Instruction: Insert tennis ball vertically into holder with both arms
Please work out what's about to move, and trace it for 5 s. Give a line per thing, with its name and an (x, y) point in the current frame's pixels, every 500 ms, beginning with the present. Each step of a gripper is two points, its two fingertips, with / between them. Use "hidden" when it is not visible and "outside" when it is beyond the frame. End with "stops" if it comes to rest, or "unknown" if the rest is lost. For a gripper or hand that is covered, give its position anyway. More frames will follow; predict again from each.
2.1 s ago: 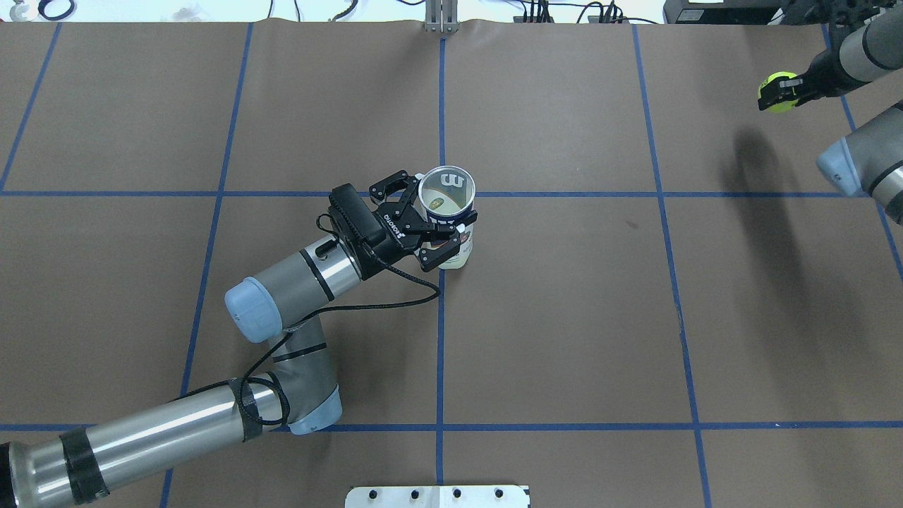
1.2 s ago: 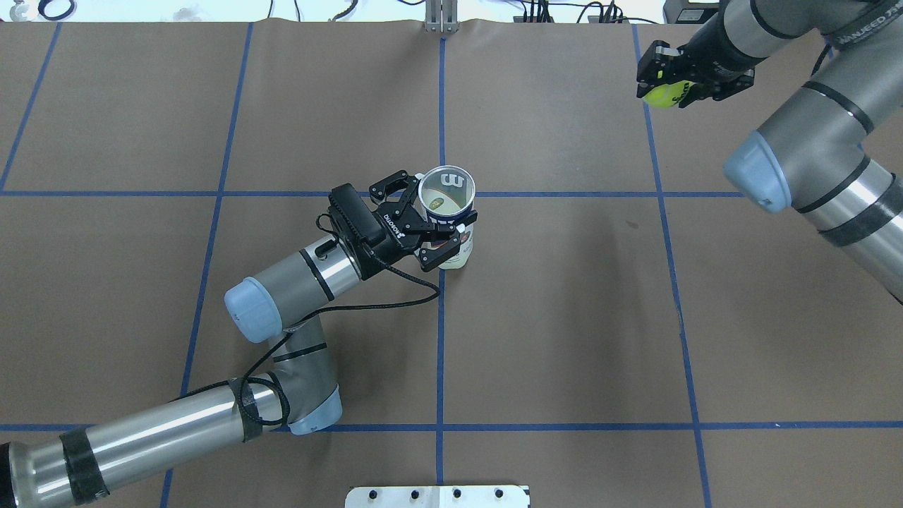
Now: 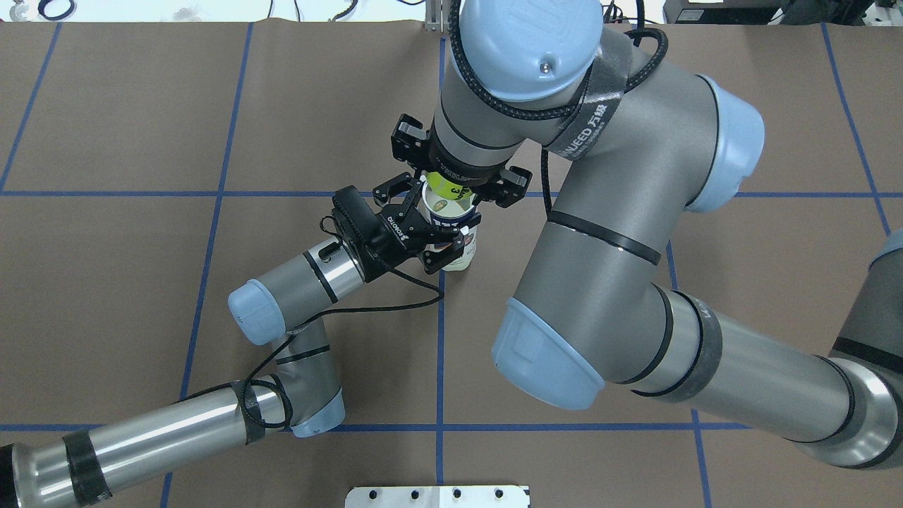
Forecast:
yellow tennis ball: (449, 179) (450, 211) (450, 217) (450, 219) (450, 221) (452, 223) (458, 237) stops
clear tennis ball can: (451, 219) (451, 220) (452, 221) (452, 221) (453, 221) (455, 224) (460, 235) stops
robot's left gripper: (448, 177)/(478, 214) (448, 177)/(479, 214) (449, 176)/(479, 214) (448, 176)/(479, 213) (449, 176)/(479, 214) (451, 173)/(482, 212) (457, 162)/(492, 207) (462, 147)/(502, 197) (401, 112)/(446, 165) (224, 45)/(266, 96) (27, 15)/(66, 53)
robot's right gripper: (425, 173)/(473, 195) (415, 166)/(482, 195) (420, 163)/(488, 189) (506, 100)/(576, 119) (679, 59)/(748, 60) (848, 66)/outside (882, 73)/outside (889, 86)/outside outside outside outside

